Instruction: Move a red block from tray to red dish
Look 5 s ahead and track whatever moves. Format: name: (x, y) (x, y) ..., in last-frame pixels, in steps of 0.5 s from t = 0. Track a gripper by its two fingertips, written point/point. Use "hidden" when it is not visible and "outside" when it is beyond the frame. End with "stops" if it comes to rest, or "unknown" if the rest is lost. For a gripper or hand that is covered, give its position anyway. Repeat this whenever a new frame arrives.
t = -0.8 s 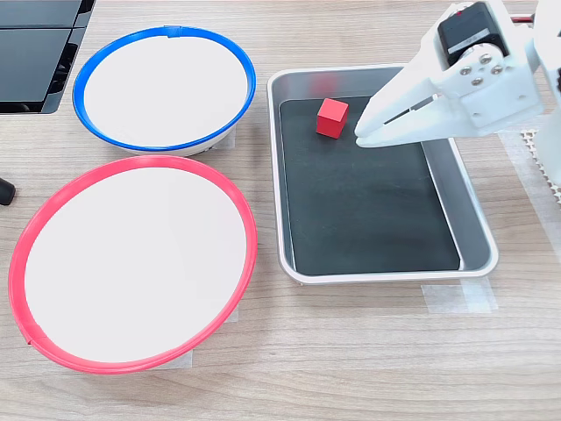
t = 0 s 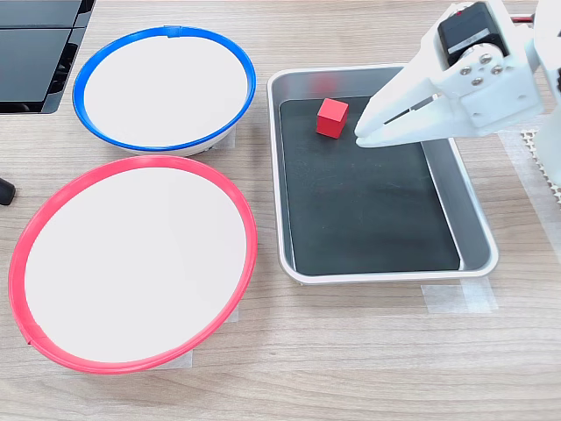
red block: (332, 118) (332, 118) (332, 118) (342, 119) (352, 120) (196, 144) (140, 255) (137, 281) stops
white robot gripper: (356, 133)/(358, 143) (355, 127)/(357, 137) (347, 59)/(352, 72) (343, 82)/(361, 92) (338, 106)/(370, 113) (178, 126)/(218, 147) (119, 185)/(201, 195) (257, 87)/(276, 99) (314, 86)/(315, 99) (341, 121)/(342, 131) (357, 141)/(359, 151)

